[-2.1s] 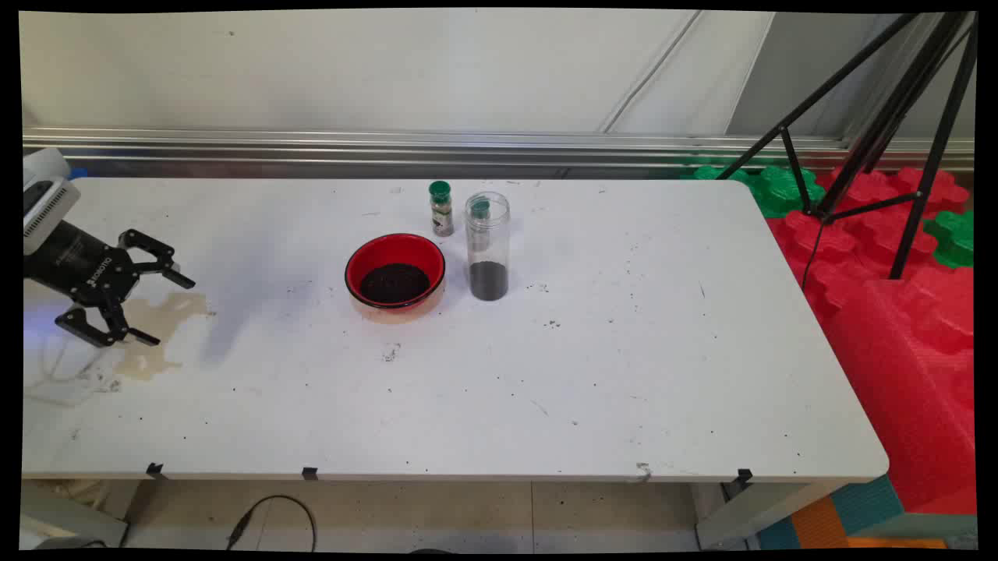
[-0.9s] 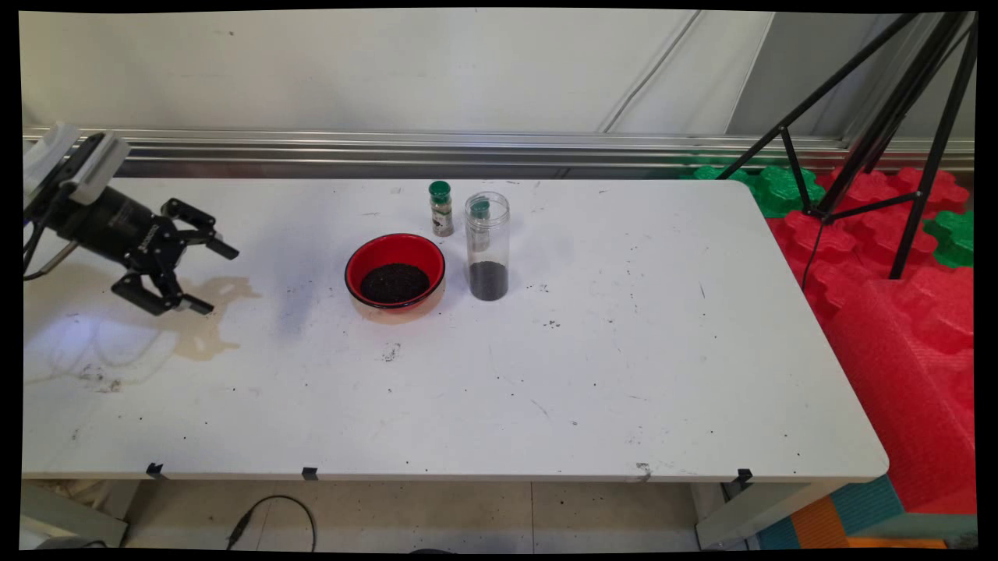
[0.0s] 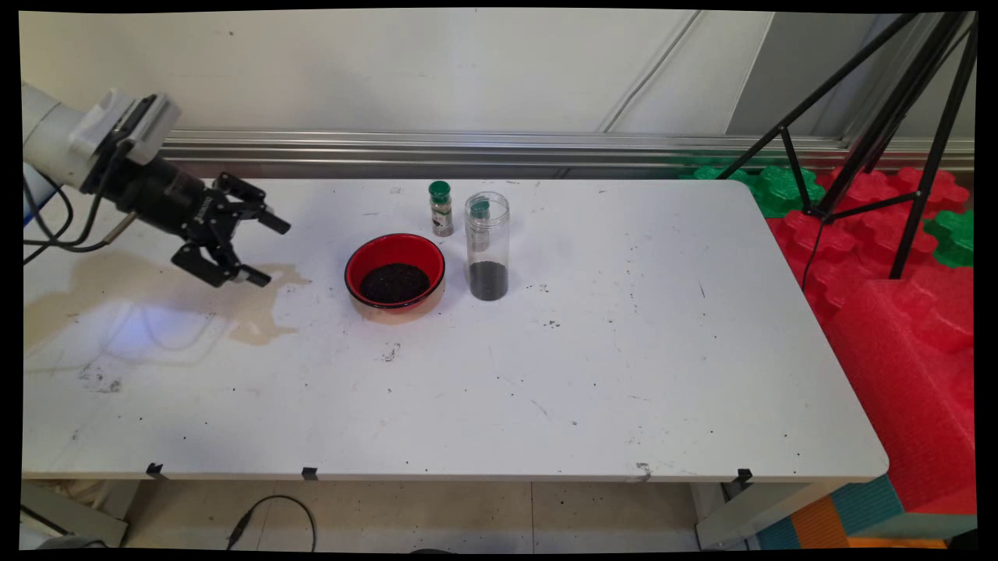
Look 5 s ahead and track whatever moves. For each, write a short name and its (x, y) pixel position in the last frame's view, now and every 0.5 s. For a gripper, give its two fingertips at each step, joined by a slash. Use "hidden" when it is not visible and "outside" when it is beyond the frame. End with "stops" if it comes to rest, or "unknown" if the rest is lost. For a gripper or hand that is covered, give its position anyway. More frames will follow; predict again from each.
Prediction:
black two-finger gripper: (289, 229)/(268, 282) (329, 211)/(312, 263) (368, 200)/(356, 250) (407, 190)/(400, 239) (440, 189)/(435, 237) (461, 195)/(458, 243) (477, 205)/(476, 250) (488, 211)/(488, 258) (493, 215)/(493, 262) (499, 221)/(498, 264) (504, 229)/(502, 259)

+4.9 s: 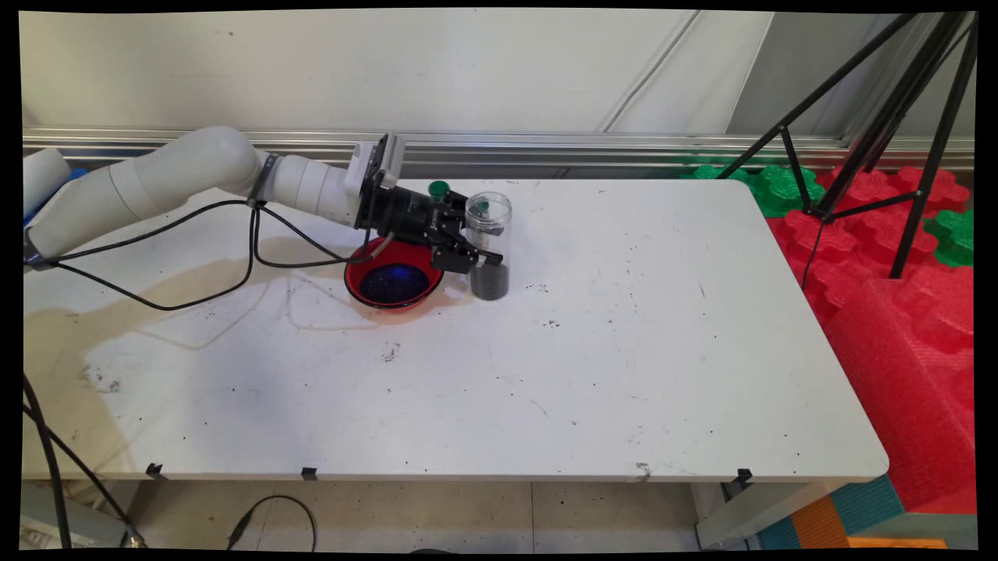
clear plastic jar: (490, 246) (488, 233) (487, 220) (484, 200) (471, 165) (449, 136) (422, 121) (399, 122) (378, 128) (360, 138) (355, 150)
black two-finger gripper: (504, 231)/(502, 260) (502, 218)/(501, 248) (501, 205)/(501, 236) (495, 181)/(496, 212) (482, 148)/(485, 179) (464, 120)/(466, 151) (436, 105)/(439, 136) (413, 106)/(416, 138) (391, 113)/(395, 145) (372, 122)/(377, 155) (366, 133)/(370, 167)

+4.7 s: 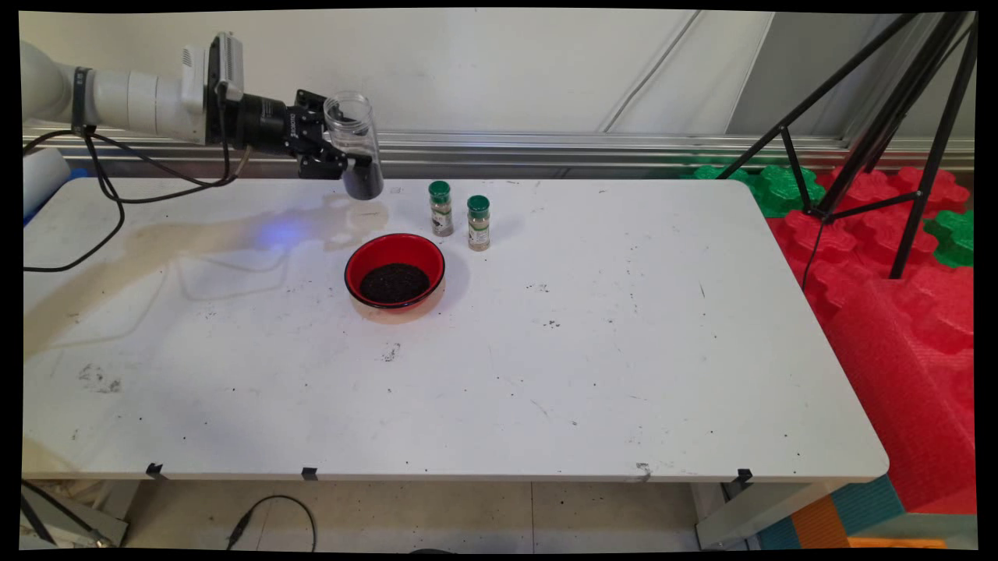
clear plastic jar: (356, 145) (354, 155) (360, 162) (367, 165) (371, 164) (373, 164) (375, 164) (377, 163) (379, 161) (382, 159) (385, 155)
black two-finger gripper: (366, 129)/(371, 162) (365, 136)/(370, 172) (371, 145)/(374, 181) (379, 148)/(379, 185) (384, 146)/(384, 185) (385, 147)/(385, 184) (389, 148)/(387, 181) (394, 150)/(390, 178) (398, 151)/(393, 176) (401, 152)/(396, 172) (404, 152)/(399, 167)

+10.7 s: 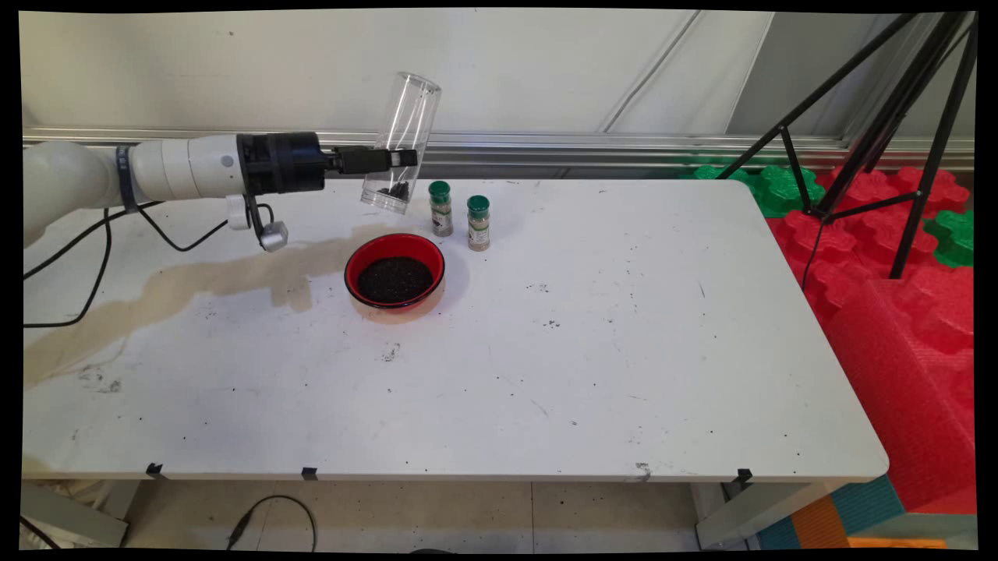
clear plastic jar: (402, 142) (402, 144) (398, 153) (391, 159) (379, 155) (365, 148) (347, 137) (336, 123) (335, 109) (341, 92) (356, 91)
black two-finger gripper: (416, 159)/(413, 153) (418, 161)/(413, 155) (413, 168)/(409, 164) (408, 164)/(403, 170) (397, 152)/(392, 167) (385, 137)/(380, 162) (370, 119)/(364, 157) (361, 101)/(352, 146) (361, 85)/(351, 135) (369, 70)/(359, 126) (379, 71)/(375, 128)

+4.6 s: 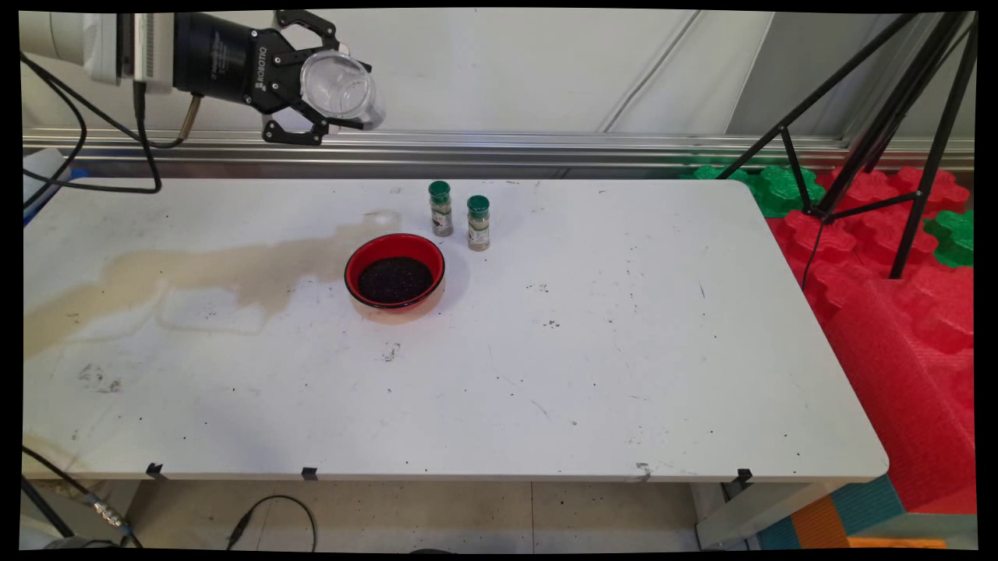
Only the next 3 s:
clear plastic jar: (343, 89) (359, 92) (395, 106) (432, 121) (463, 153) (489, 199) (497, 237)
black two-finger gripper: (371, 67)/(362, 125) (381, 71)/(378, 129) (417, 88)/(412, 139) (454, 106)/(448, 149) (483, 137)/(478, 176) (505, 181)/(502, 217) (511, 218)/(509, 252)

